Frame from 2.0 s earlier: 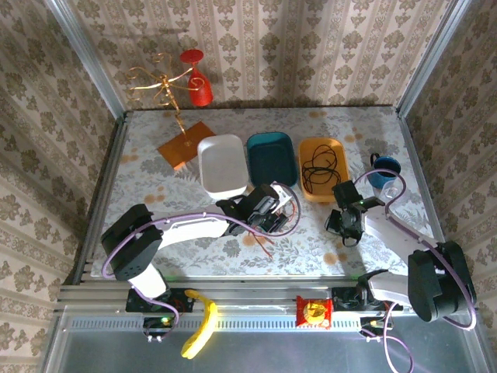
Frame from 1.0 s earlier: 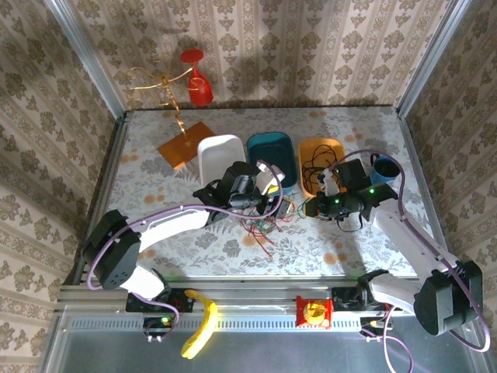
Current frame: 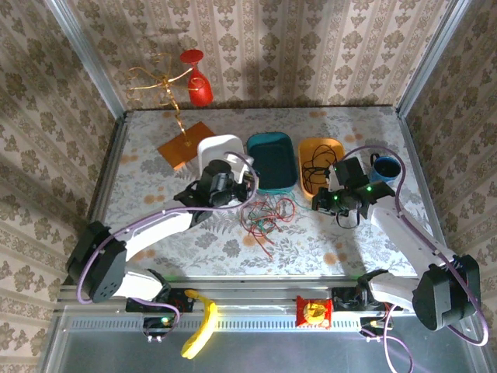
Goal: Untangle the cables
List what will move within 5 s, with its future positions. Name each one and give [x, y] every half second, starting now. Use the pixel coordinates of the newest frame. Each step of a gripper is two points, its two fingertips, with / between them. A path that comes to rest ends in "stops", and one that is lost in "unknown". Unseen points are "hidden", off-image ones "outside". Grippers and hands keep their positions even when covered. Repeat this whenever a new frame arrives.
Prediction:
green cable: [282, 194] [278, 170] [275, 149] [268, 154] [267, 161] stops
green cable: [263, 215] [263, 215] [263, 215] [263, 215] [263, 215] [263, 215] [265, 214] [270, 208] [276, 203] [281, 200] [283, 189]
robot's left gripper: [256, 179]/[257, 179] [247, 170]/[264, 175] [199, 172]/[222, 169] [204, 182]/[227, 182] [217, 186]/[240, 189] [217, 194]/[239, 196] [220, 195]/[243, 198] [243, 199]/[262, 209] [256, 196]/[271, 206] [252, 192]/[269, 200] [260, 185]/[276, 197]
robot's right gripper: [314, 206]/[315, 206] [309, 199]/[309, 199] [306, 168]/[306, 168] [288, 170]/[290, 170] [281, 181]/[290, 181] [264, 234]/[270, 231] [264, 234]/[264, 234] [278, 216]/[279, 216] [280, 217]/[280, 218] [288, 223]/[288, 224] [286, 195]/[286, 195]

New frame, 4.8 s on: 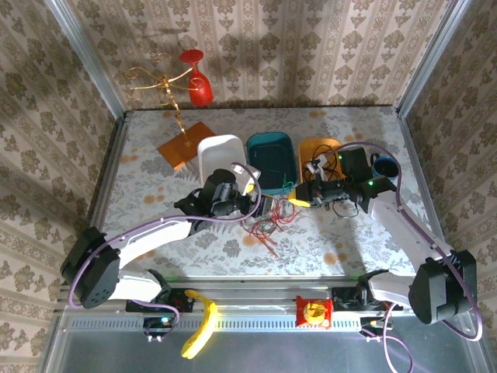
green cable: [284, 191] [281, 186] [283, 186] [285, 186] [286, 186] [284, 188] [283, 190] [280, 189] [276, 184] [269, 180] [269, 180]
robot's left gripper: [253, 187]/[271, 198] [265, 185]/[279, 197] [270, 179]/[282, 191] [281, 176]/[288, 184] [281, 181]/[281, 182] [288, 201]/[288, 202] [286, 197]/[286, 197] [275, 184]/[275, 185] [269, 183]/[270, 183] [259, 176]/[260, 177] [261, 178]/[261, 178]
robot's right gripper: [289, 199]/[289, 199] [286, 194]/[286, 194] [287, 195]/[287, 195] [287, 198]/[287, 198] [297, 188]/[297, 188] [314, 173]/[314, 173] [298, 179]/[304, 183] [291, 196]/[296, 200] [290, 190]/[290, 190] [315, 185]/[315, 185] [284, 181]/[290, 184]

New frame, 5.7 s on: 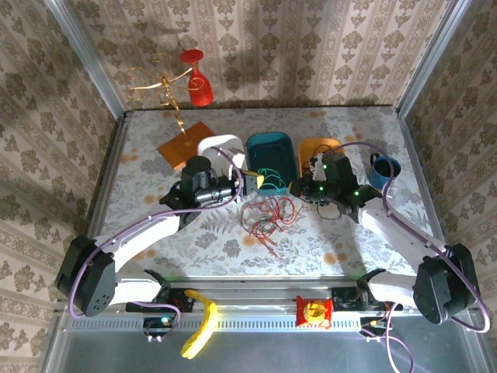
green cable: [270, 180] [270, 180] [270, 181] [271, 181] [275, 180] [285, 177] [287, 173] [276, 165] [267, 159] stops
robot's left gripper: [262, 178]/[262, 178] [262, 177]/[263, 178] [264, 179]/[264, 179] [265, 180]/[265, 180] [266, 182]/[266, 182] [266, 183]/[266, 183] [224, 166]/[242, 166] [205, 173]/[225, 169] [215, 175]/[236, 174] [217, 196]/[240, 196] [210, 201]/[232, 200]
robot's right gripper: [289, 189]/[289, 189] [286, 182]/[291, 184] [296, 173]/[301, 176] [279, 187]/[284, 188] [291, 178]/[291, 178] [311, 178]/[311, 178] [318, 175]/[318, 175] [293, 153]/[298, 154] [292, 162]/[301, 164] [263, 222]/[271, 218] [260, 224]/[267, 220]

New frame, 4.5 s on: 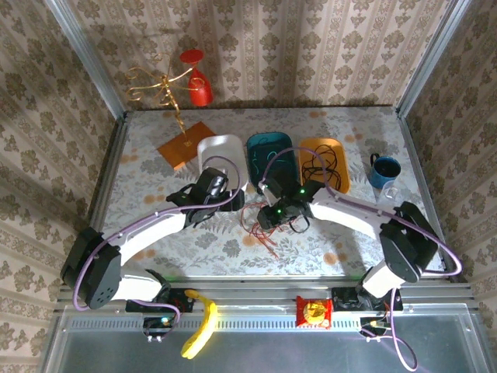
green cable: [264, 223] [264, 223] [264, 223] [271, 213] [280, 200] [285, 195] [285, 194] [285, 191] [285, 188] stops
red cable: [269, 221] [269, 221] [269, 221] [275, 217] [283, 213] [290, 216] [288, 220] stops
tangled red cables: [269, 218] [269, 218] [269, 218] [273, 216] [278, 212] [284, 212] stops
robot's left gripper: [217, 197]/[239, 196] [210, 201]/[232, 200] [220, 204]/[242, 205] [234, 206]/[253, 211] [246, 212]/[254, 215] [254, 200]/[266, 206] [264, 191]/[277, 200] [277, 198]/[285, 207] [283, 191]/[285, 193] [280, 190]/[281, 190] [279, 191]/[279, 191]
robot's right gripper: [263, 222]/[271, 218] [260, 224]/[268, 220] [265, 228]/[272, 223] [271, 221]/[272, 221] [284, 202]/[285, 202] [293, 198]/[295, 198] [289, 199]/[290, 199] [290, 196]/[291, 196] [288, 192]/[290, 192] [292, 192]/[294, 192] [293, 187]/[300, 190]

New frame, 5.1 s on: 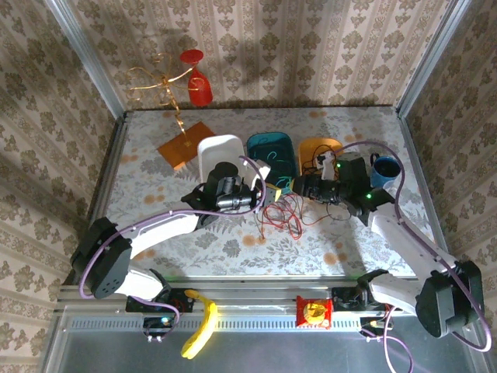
green cable: [285, 186] [282, 184] [287, 191] [292, 198] [290, 196] [291, 196] [289, 188] [277, 172] [267, 163] stops
robot's left gripper: [279, 191]/[280, 191] [279, 191]/[280, 191] [270, 186]/[270, 186] [275, 179]/[280, 183] [287, 186]/[291, 191] [284, 184]/[284, 185] [283, 201]/[284, 202] [210, 177]/[228, 177] [198, 179]/[217, 177] [204, 182]/[223, 181] [221, 183]/[240, 186]
robot's right gripper: [290, 186]/[298, 189] [282, 182]/[285, 184] [313, 190]/[314, 190] [315, 195]/[315, 195] [297, 189]/[297, 189] [297, 191]/[297, 191] [319, 180]/[319, 180] [305, 160]/[305, 160] [293, 148]/[293, 148] [279, 165]/[289, 168] [280, 168]/[289, 170]

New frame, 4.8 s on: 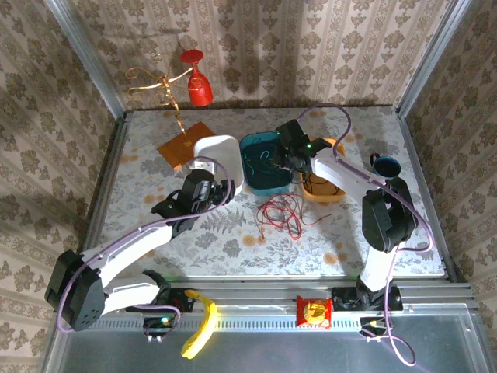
red cable: [287, 221] [287, 221] [287, 221] [294, 213] [313, 190] [332, 168] [310, 156] [260, 150] [221, 150] [224, 169] [224, 169]
robot's left gripper: [210, 182]/[230, 182] [247, 197]/[264, 205] [254, 199]/[268, 207] [261, 209]/[268, 214] [272, 212]/[273, 213] [272, 214]/[273, 215] [261, 208]/[271, 217] [188, 171]/[204, 168] [176, 190]/[191, 185] [178, 190]/[194, 186] [210, 184]/[227, 187]
robot's right gripper: [278, 160]/[287, 163] [286, 205]/[295, 205] [284, 223]/[292, 222] [290, 217]/[292, 217] [311, 188]/[313, 189] [339, 156]/[340, 156] [349, 119]/[350, 119] [262, 119]/[264, 118] [221, 118]/[222, 117] [216, 161]/[223, 159] [230, 144]/[242, 142]

